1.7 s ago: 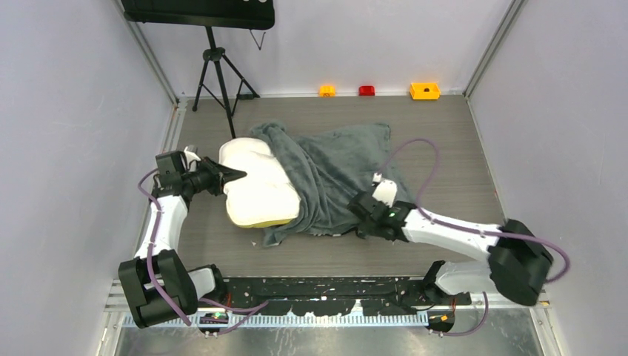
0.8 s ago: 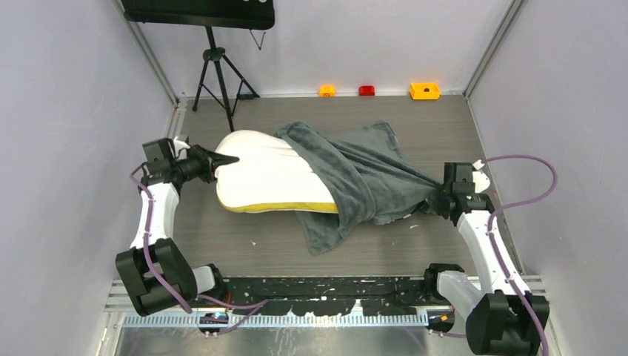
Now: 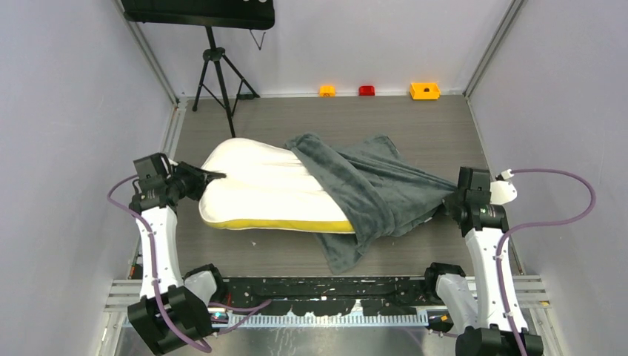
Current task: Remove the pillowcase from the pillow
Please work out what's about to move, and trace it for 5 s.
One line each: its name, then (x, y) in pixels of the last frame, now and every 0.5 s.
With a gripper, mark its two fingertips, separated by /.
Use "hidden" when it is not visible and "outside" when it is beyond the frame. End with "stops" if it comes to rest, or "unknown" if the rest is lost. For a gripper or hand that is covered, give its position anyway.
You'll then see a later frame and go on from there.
white pillow with yellow edge: (278, 188) (284, 193) (288, 199) (289, 200) (274, 201) (269, 202) (269, 202) (270, 198) (271, 194) (239, 196) (241, 205)
grey plush pillowcase: (373, 193) (371, 193) (368, 194) (368, 194) (352, 201) (346, 204) (346, 204) (346, 202) (346, 200) (354, 201) (357, 202)
robot's left gripper: (221, 178)/(221, 176) (238, 177)/(239, 175) (198, 174)/(213, 149) (250, 208)/(268, 189) (234, 180)/(258, 163) (225, 192)/(252, 176) (237, 235)/(254, 211) (251, 240)/(263, 216) (255, 213)/(255, 212) (205, 200)/(206, 199) (196, 210)/(215, 187)
robot's right gripper: (453, 204)/(453, 204) (448, 194)/(448, 194) (430, 181)/(447, 202) (410, 169)/(427, 188) (360, 196)/(380, 209) (371, 189)/(394, 199) (368, 198)/(393, 206) (363, 205)/(382, 211) (367, 210)/(367, 210) (423, 192)/(423, 192) (411, 180)/(435, 194)

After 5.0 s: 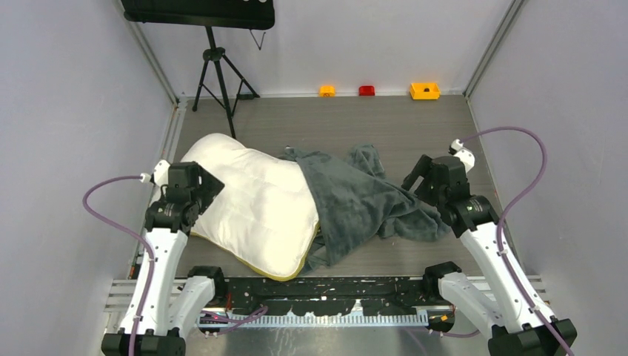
white pillow with yellow edge: (241, 206) (241, 206) (241, 204) (239, 201) (234, 197) (215, 192) (229, 156) (238, 155) (244, 166) stops
grey plush pillowcase: (357, 202) (357, 202) (357, 202) (358, 203) (360, 205) (378, 202) (410, 155) (393, 147) (360, 153) stops
robot's left gripper: (196, 209)/(216, 185) (252, 201)/(278, 192) (280, 205)/(308, 218) (285, 217)/(310, 233) (277, 209)/(278, 209) (253, 197)/(254, 197) (266, 146)/(267, 145) (273, 101)/(292, 90) (235, 137)/(265, 131) (229, 177)/(257, 179) (222, 171)/(248, 171)
robot's right gripper: (406, 180)/(430, 193) (358, 199)/(382, 203) (363, 213)/(389, 217) (363, 214)/(386, 217) (395, 202)/(395, 202) (443, 171)/(443, 171) (449, 97)/(449, 97) (382, 82)/(399, 90) (405, 130)/(430, 138) (407, 162)/(431, 168) (411, 163)/(435, 168)

